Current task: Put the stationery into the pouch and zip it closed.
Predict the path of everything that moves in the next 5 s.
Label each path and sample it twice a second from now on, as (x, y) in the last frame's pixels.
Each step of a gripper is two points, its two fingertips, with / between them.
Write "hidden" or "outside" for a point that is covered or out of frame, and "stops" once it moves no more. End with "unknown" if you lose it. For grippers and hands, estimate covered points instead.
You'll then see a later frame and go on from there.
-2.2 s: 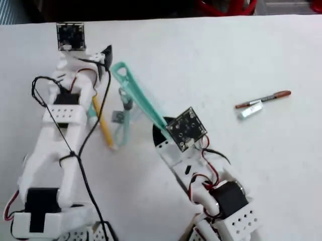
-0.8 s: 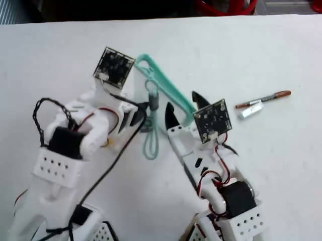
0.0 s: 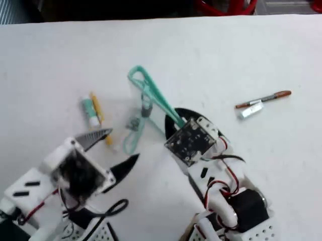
translucent pouch with teal zipper: (151, 110) (158, 139) (157, 152) (155, 155) (153, 152) (151, 139) (148, 128) (147, 124) (143, 116) (139, 108) (136, 102)
left gripper: (113, 129)/(139, 154) (94, 157)/(119, 182) (96, 153)/(119, 181) (102, 137)/(121, 170) (111, 141)/(128, 171) (112, 141)/(124, 161) (114, 140)/(124, 152) (117, 132)/(131, 144) (115, 123)/(128, 131) (112, 113)/(126, 118) (110, 106)/(125, 108)
right gripper: (167, 113)/(174, 108) (166, 151)/(171, 141) (161, 175)/(165, 162) (155, 187)/(157, 172) (152, 184)/(153, 170) (149, 168)/(151, 153) (147, 151)/(155, 129) (142, 131)/(175, 87) (138, 127)/(169, 87) (133, 122)/(163, 88) (129, 118)/(157, 89)

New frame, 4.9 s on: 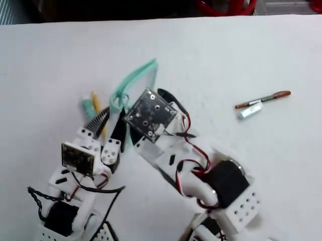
translucent pouch with teal zipper: (136, 102) (133, 102) (131, 102) (129, 102) (138, 103) (147, 103) (145, 103) (143, 102) (139, 99) (137, 98) (142, 98)
left gripper: (110, 106)/(124, 107) (110, 106)/(128, 112) (110, 107)/(132, 116) (111, 109)/(136, 122) (120, 116)/(141, 124) (128, 119)/(142, 120) (127, 118)/(142, 120) (125, 118)/(140, 119) (119, 114)/(135, 113) (118, 112)/(133, 111) (123, 113)/(138, 113)
right gripper: (129, 119)/(158, 89) (128, 115)/(151, 91) (126, 111)/(144, 94) (126, 109)/(138, 97) (139, 101)/(147, 91) (159, 81)/(165, 74) (175, 64)/(180, 59) (187, 62)/(214, 52) (237, 67)/(280, 56) (246, 95)/(279, 94) (241, 106)/(270, 108)

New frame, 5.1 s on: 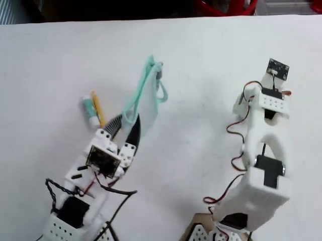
translucent pouch with teal zipper: (143, 98) (145, 100) (149, 105) (146, 104) (145, 102) (144, 102) (144, 102) (140, 100) stops
small pale blue eraser: (251, 110) hidden hidden (256, 104) (257, 104) (257, 104) (223, 67) (153, 71) (130, 76) (128, 81) (137, 88)
red-capped pen: (263, 99) (263, 99) hidden (262, 98) (261, 96) (260, 93) stops
left gripper: (124, 113)/(139, 113) (126, 115)/(143, 116) (128, 118)/(148, 121) (124, 117)/(147, 120) (123, 117)/(146, 119) (122, 117)/(145, 118) (122, 117)/(145, 118) (119, 116)/(141, 117) stops
right gripper: (241, 106)/(269, 109) (238, 103)/(263, 107) (242, 103)/(264, 110) (248, 100)/(265, 109) (252, 99)/(262, 107) (253, 99)/(262, 107) (215, 74)/(228, 73) (148, 81)/(161, 74) (127, 86)/(139, 78) (123, 89)/(136, 80) (127, 92)/(143, 81)

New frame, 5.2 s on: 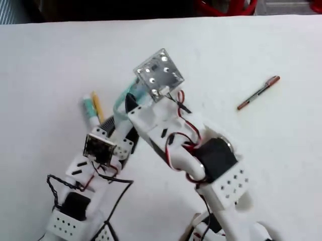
red-capped pen: (259, 93) (259, 93) (259, 93) (259, 93) (259, 93) (259, 93) (260, 92) (258, 91) (251, 85) (246, 71) (233, 64)
right gripper: (128, 93)/(145, 81) (165, 90)/(186, 82) (202, 86)/(226, 84) (238, 83)/(267, 85) (248, 82)/(268, 96) (255, 83)/(271, 97) (254, 86)/(265, 97) (256, 88)/(262, 93) (251, 80)/(256, 83) (246, 64)/(251, 67) (230, 59)/(237, 60)

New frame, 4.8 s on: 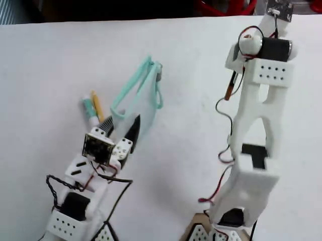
translucent pouch with teal zipper: (137, 98) (137, 98) (137, 98) (137, 98) (136, 98) (135, 98) (135, 98) (134, 98) (135, 98) (141, 99) (148, 99)
red-capped pen: (237, 66) (226, 61) (214, 67) (151, 52) (133, 59) (115, 67) hidden hidden hidden hidden hidden
left gripper: (115, 115)/(140, 114) (115, 115)/(140, 114) (115, 115)/(140, 114) (115, 115)/(140, 114) (114, 115)/(139, 114) (113, 115)/(138, 114) (112, 115)/(138, 114) (112, 115)/(137, 114) (113, 115)/(138, 114) (120, 115)/(142, 114) (127, 116)/(146, 114)
right gripper: (236, 58)/(242, 59) (220, 62)/(229, 62) (210, 72)/(218, 72) (147, 55)/(155, 50) (130, 63)/(137, 58) (112, 70)/(120, 66) (122, 76)/(133, 69) (132, 81)/(147, 71) (147, 88)/(164, 77) (179, 101)/(196, 94) (205, 110)/(222, 108)

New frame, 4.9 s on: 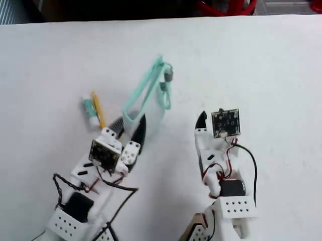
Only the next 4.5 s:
translucent pouch with teal zipper: (146, 100) (159, 95) (172, 85) (181, 77) (182, 80) (178, 91) (169, 100) (162, 106) (160, 104) (167, 117)
left gripper: (126, 115)/(145, 114) (139, 108)/(156, 110) (153, 96)/(169, 97) (161, 86)/(176, 88) (163, 89)/(178, 92) (161, 98)/(177, 103) (154, 105)/(169, 108) (148, 109)/(162, 112) (148, 106)/(161, 112) (159, 120)/(170, 130)
right gripper: (204, 111)/(221, 108) (217, 109)/(234, 108) (224, 108)/(241, 108) (225, 108)/(242, 108) (225, 108)/(242, 108) (225, 108)/(242, 108) (225, 108)/(242, 108) (225, 108)/(242, 108) (227, 93)/(247, 88) (211, 111)/(235, 84)

